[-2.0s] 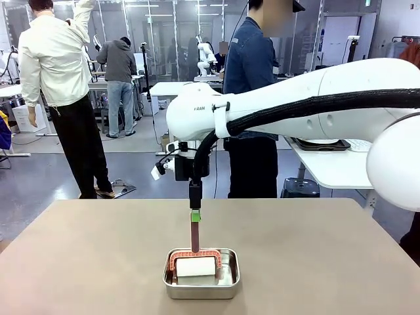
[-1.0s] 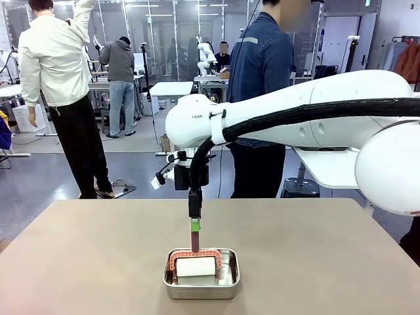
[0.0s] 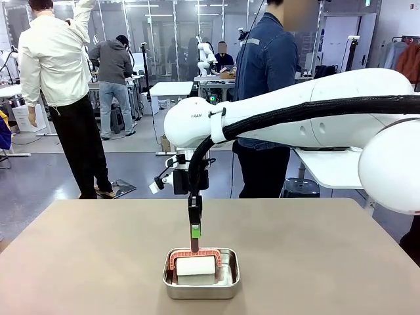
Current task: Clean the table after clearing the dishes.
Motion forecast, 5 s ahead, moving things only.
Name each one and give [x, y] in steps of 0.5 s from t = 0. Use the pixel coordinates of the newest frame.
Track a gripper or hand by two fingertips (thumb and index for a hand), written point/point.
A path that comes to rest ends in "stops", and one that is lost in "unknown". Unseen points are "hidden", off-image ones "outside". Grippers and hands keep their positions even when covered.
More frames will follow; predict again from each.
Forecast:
pink lint roller: [195, 252] [201, 236] [207, 225] [211, 214] [227, 188] [245, 182] [260, 185] [264, 199] [263, 220] [261, 229] [278, 227]
white plate: hidden [316, 136] [316, 136] [316, 136] [316, 136] [316, 136] hidden [316, 136] [316, 136] [313, 131] [316, 107]
dark gray cloth: hidden hidden hidden [314, 102] [307, 104] [300, 107] [296, 109] [293, 109] [291, 114] [296, 109] [314, 102]
hand on the left: outside outside [316, 96]/[320, 100] [313, 97]/[317, 101] [319, 99]/[322, 104] outside outside outside [316, 127]/[318, 135] [317, 122]/[320, 129] [314, 107]/[316, 112]
hand on the right: outside outside outside outside outside outside outside outside outside [301, 102]/[302, 106] [306, 95]/[309, 91]
robot's right gripper: [197, 235]/[196, 238] [204, 219]/[203, 222] [213, 202]/[211, 205] [212, 200]/[211, 203] [239, 171]/[236, 170] [257, 170]/[253, 168] [278, 177]/[274, 174] [279, 194]/[275, 190] [278, 212]/[274, 208] [274, 224]/[270, 221] [291, 221]/[287, 217]

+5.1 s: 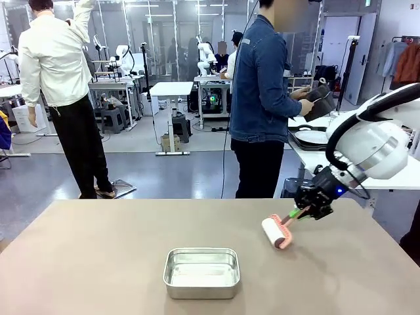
pink lint roller: [283, 226] [317, 220] [337, 212] [346, 202] [339, 187] [336, 180] [336, 180] [315, 198] [278, 227] [226, 249] [207, 253]
white plate: [316, 102] [310, 109] [314, 103] [326, 101] [349, 106] [368, 114] hidden hidden hidden [383, 119] hidden
dark gray cloth: [318, 100] [310, 106] [310, 99] [309, 97] [304, 104] [299, 106] [297, 107] [298, 108] [300, 107] hidden hidden
hand on the left: [313, 103]/[314, 108] [308, 104]/[310, 110] [313, 100]/[315, 105] [321, 97]/[323, 102] [336, 98]/[336, 104] [347, 104]/[346, 111] [335, 126]/[337, 132] outside outside outside outside
hand on the right: [308, 94]/[310, 88] [301, 100]/[305, 103] outside outside outside outside outside outside outside outside outside
robot's right gripper: [298, 219]/[294, 216] [332, 210]/[326, 208] [356, 205]/[351, 203] [352, 180]/[348, 179] [348, 166]/[343, 166] [349, 169]/[345, 168] [349, 169]/[345, 168] [338, 170]/[334, 170] [286, 213]/[283, 216] [234, 229]/[232, 234] [210, 236]/[208, 242]

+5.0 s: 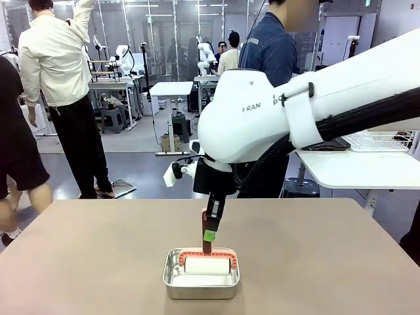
hand on the left: outside outside outside outside outside [305, 129]/[301, 135] [285, 148]/[277, 153] [283, 155]/[274, 160] [282, 156]/[273, 161] [269, 156]/[261, 160] [227, 169]/[222, 173]
robot's right gripper: [210, 236]/[208, 242] [202, 236]/[200, 241] [206, 230]/[205, 234] [210, 234]/[210, 240] [209, 220]/[208, 235] [210, 214]/[209, 231] [210, 215]/[209, 232] [210, 215]/[209, 232] [210, 215]/[209, 232] [213, 197]/[209, 209] [254, 172]/[249, 162]

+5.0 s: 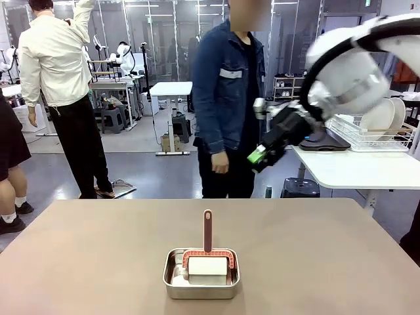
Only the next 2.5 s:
hand on the left: [227, 169]/[222, 173] [211, 177]/[207, 182] [196, 186]/[191, 191] [180, 193]/[176, 198] [164, 194]/[160, 199] [161, 194]/[157, 199]
hand on the right: outside outside outside [250, 197]/[254, 202] [242, 197]/[246, 202] [236, 197]/[241, 202]
robot's right gripper: [254, 172]/[249, 162] [313, 165]/[311, 141] [384, 174]/[382, 149] [392, 175]/[390, 150] stops

